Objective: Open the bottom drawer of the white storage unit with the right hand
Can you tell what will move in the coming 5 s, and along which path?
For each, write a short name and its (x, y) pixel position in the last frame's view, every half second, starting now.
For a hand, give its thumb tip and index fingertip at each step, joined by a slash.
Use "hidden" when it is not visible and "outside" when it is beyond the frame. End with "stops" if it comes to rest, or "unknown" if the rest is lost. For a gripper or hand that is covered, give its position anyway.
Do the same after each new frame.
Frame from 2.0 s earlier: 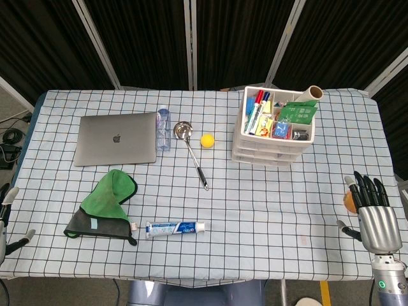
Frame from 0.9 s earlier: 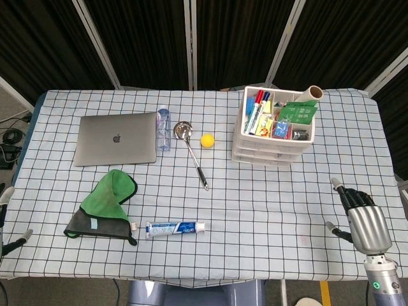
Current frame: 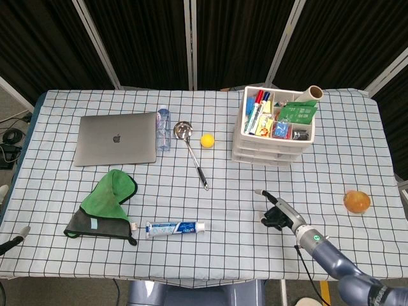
clear plastic drawer: (262, 148) (262, 148) (262, 148) (262, 148) (262, 148) (262, 148) (262, 148) (262, 148) (262, 148) (260, 150) (257, 156)
left hand: (28, 228)/(6, 186) (28, 227)/(6, 185) (28, 228)/(6, 186) (27, 229)/(5, 187) (28, 229)/(7, 187) (30, 230)/(10, 187) (32, 231)/(13, 188) (34, 231)/(16, 189) (36, 232)/(19, 189) (37, 233)/(21, 190) (39, 234)/(23, 191)
right hand: (262, 217)/(257, 191) (255, 193)/(252, 172) (252, 184)/(252, 169) (250, 181)/(250, 167) (249, 179)/(249, 166) (251, 176)/(251, 164) (254, 176)/(254, 164) (257, 174)/(257, 163) (256, 172)/(256, 162) (253, 172)/(251, 164) (251, 179)/(247, 170)

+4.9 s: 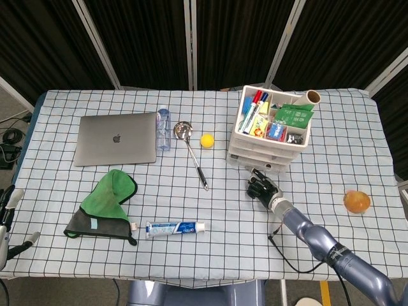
clear plastic drawer: (258, 154) (254, 163) (254, 163) (254, 163) (254, 163) (254, 165) (252, 173) (251, 177) stops
small green and white tile: (233, 157) (229, 165) (229, 166) (229, 166) (229, 166) (228, 168) (226, 177) (225, 182) stops
right hand: (251, 177)/(247, 168) (248, 187)/(244, 178) (243, 200)/(235, 189) (245, 201)/(240, 176) (255, 200)/(254, 174) (260, 200)/(260, 177) (258, 204)/(257, 186) (256, 207)/(254, 188) (248, 212)/(244, 186) (240, 211)/(234, 183) (233, 207)/(227, 183)

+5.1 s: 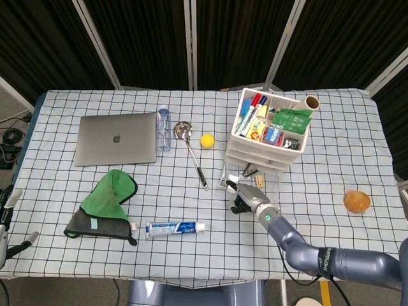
small green and white tile: (224, 182) (224, 182) (225, 182) (227, 183) (237, 185) (244, 186) stops
right hand: (231, 207)/(226, 184) (231, 203)/(225, 181) (230, 201)/(225, 182) (233, 200)/(228, 182) (242, 200)/(237, 183) (248, 201)/(244, 183) (245, 203)/(239, 181) (242, 201)/(234, 174) (244, 191)/(236, 169) (246, 188)/(237, 171) (247, 190)/(238, 174)

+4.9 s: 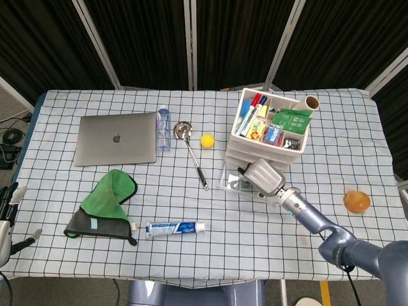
right hand: (247, 189)/(238, 173) (246, 191)/(237, 177) (246, 191)/(237, 178) (247, 191)/(237, 179) (247, 191)/(237, 180) (247, 189)/(241, 180) (248, 189)/(243, 181) (249, 188)/(244, 181) (250, 188)/(245, 180) (252, 187)/(247, 180) (256, 187)/(250, 180)

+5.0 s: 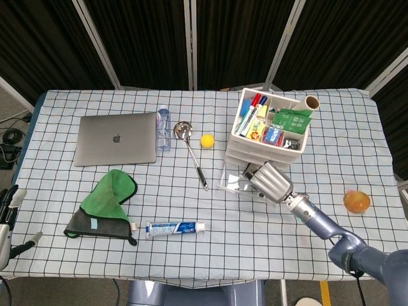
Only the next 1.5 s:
small green and white tile: (254, 184) (274, 185) (303, 189) (325, 194)
left hand: (41, 233)/(25, 190) (42, 237)/(27, 194) (44, 238)/(30, 196) (46, 240)/(32, 198)
right hand: (256, 187)/(250, 180) (276, 188)/(272, 180) (305, 192)/(302, 184) (327, 197)/(325, 188)

